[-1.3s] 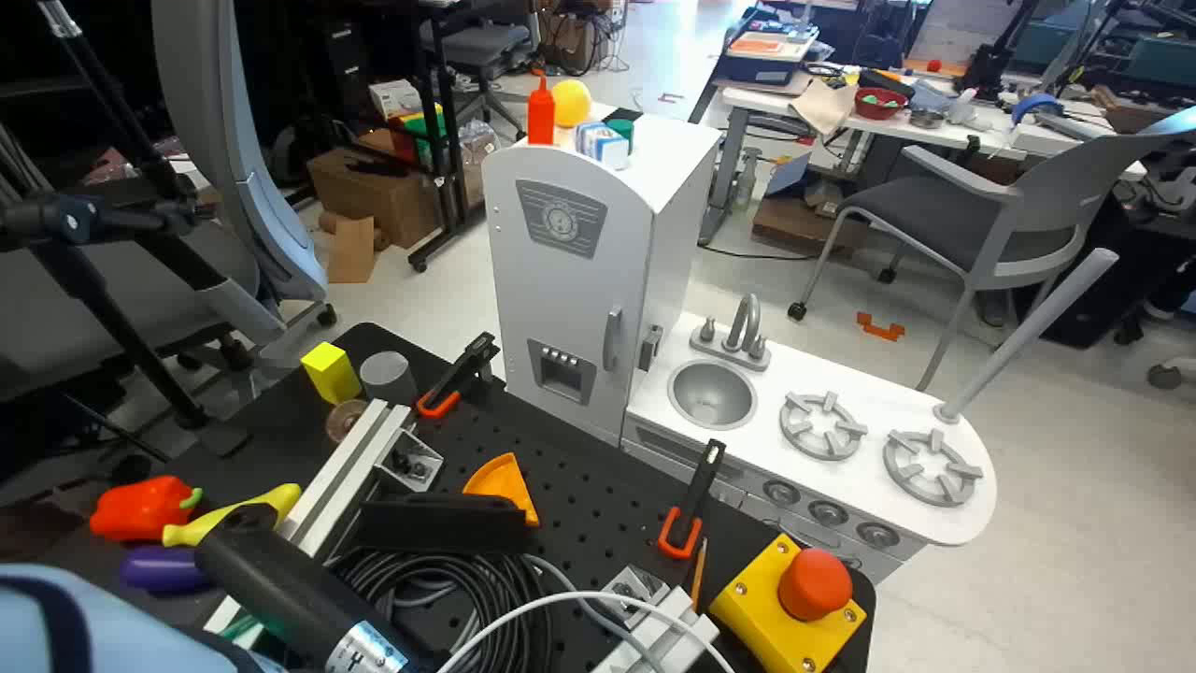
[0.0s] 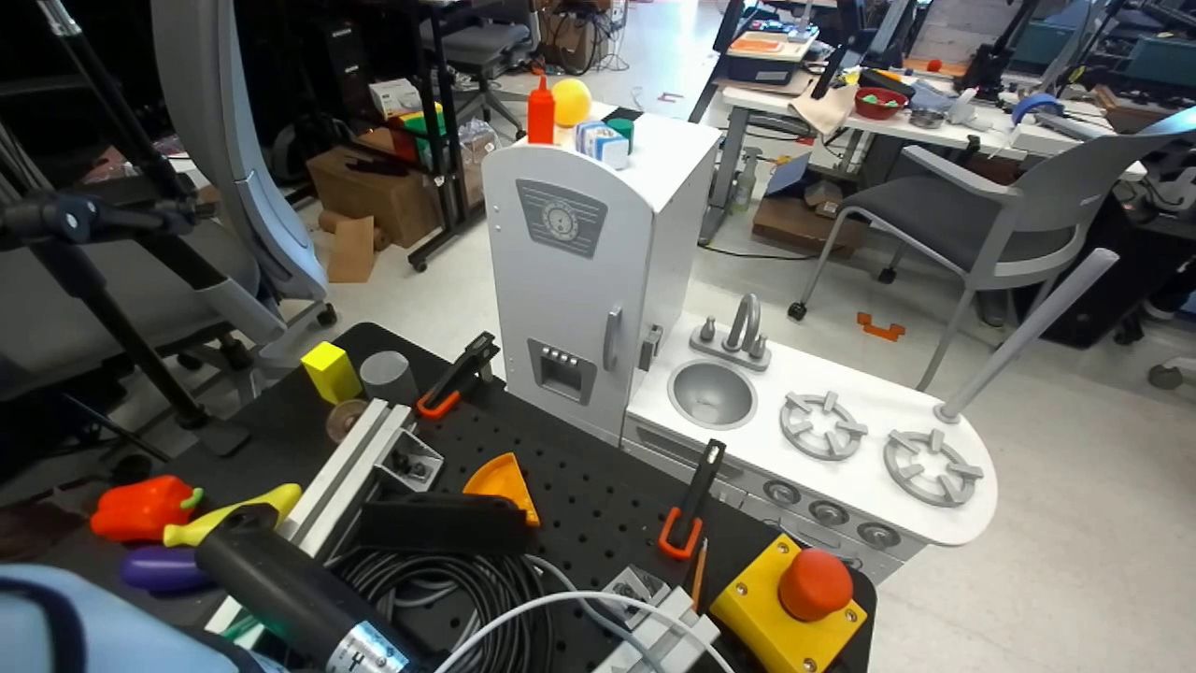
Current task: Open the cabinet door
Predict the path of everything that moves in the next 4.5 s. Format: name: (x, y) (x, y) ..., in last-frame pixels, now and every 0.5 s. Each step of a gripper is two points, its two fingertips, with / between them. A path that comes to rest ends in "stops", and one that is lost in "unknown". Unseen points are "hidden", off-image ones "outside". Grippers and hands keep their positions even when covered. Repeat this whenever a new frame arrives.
white toy fridge door: (564, 286) (564, 286) (564, 286) (564, 286) (563, 288) (545, 298) (499, 299) (455, 278) stops
gripper: (808, 97)/(721, 58) (763, 178)/(694, 143) (735, 211)/(675, 178) (705, 212)/(648, 183) (699, 234)/(643, 208) (675, 276)/(615, 255) (634, 332)/(564, 318) (657, 302)/(583, 298) (677, 230)/(597, 234) unknown

